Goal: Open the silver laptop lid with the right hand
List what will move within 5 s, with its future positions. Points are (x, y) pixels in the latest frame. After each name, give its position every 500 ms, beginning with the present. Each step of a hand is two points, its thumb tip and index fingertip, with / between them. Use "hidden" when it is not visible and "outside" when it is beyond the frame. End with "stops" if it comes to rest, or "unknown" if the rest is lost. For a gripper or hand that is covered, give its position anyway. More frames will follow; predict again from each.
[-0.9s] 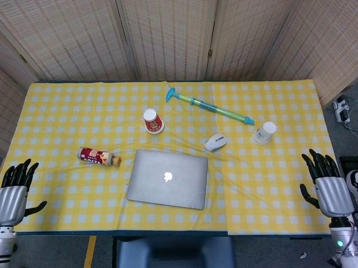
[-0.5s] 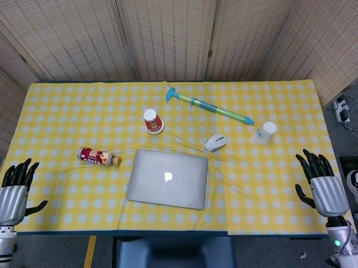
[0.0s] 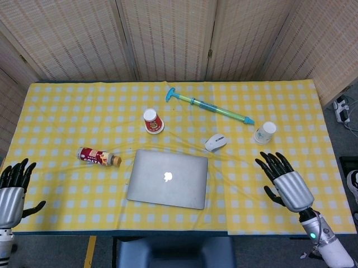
silver laptop: (168, 179) (168, 179) (168, 179) (168, 179) (168, 179) (168, 179) (168, 178) (169, 175) (169, 172) (169, 168) (169, 165)
left robot hand: (45, 202)/(36, 163) (45, 205)/(35, 166) (50, 205)/(43, 166) (53, 205)/(45, 166) (54, 204)/(47, 166) (54, 204)/(47, 166) (54, 204)/(47, 166) (53, 205)/(46, 166) (52, 205)/(45, 167) (62, 204)/(59, 169) (86, 202)/(95, 177)
right robot hand: (265, 186)/(256, 159) (214, 197)/(196, 175) (183, 204)/(163, 185) (165, 206)/(144, 189) (162, 206)/(141, 191) (160, 205)/(140, 191) (160, 204)/(139, 189) (161, 201)/(141, 186) (160, 197)/(142, 183) (160, 191)/(141, 179) (159, 185)/(141, 171)

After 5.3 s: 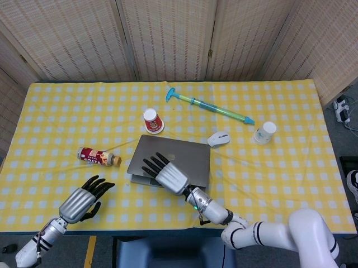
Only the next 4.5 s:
silver laptop: (169, 164) (170, 163) (170, 163) (170, 162) (171, 162) (171, 160) (173, 151) (175, 145) stops
left robot hand: (100, 203)/(115, 184) (120, 200)/(136, 183) (128, 196)/(143, 182) (128, 195)/(143, 181) (128, 195)/(142, 181) (128, 195)/(142, 181) (126, 195)/(141, 181) (126, 195)/(141, 181) (123, 192)/(138, 176) (89, 180)/(98, 158)
right robot hand: (159, 181)/(142, 167) (160, 180)/(143, 166) (159, 179)/(142, 165) (162, 177)/(144, 163) (165, 166)/(148, 151) (179, 140)/(167, 122) (194, 122)/(184, 101) (201, 113)/(194, 91) (201, 117)/(190, 94) (247, 143)/(236, 118)

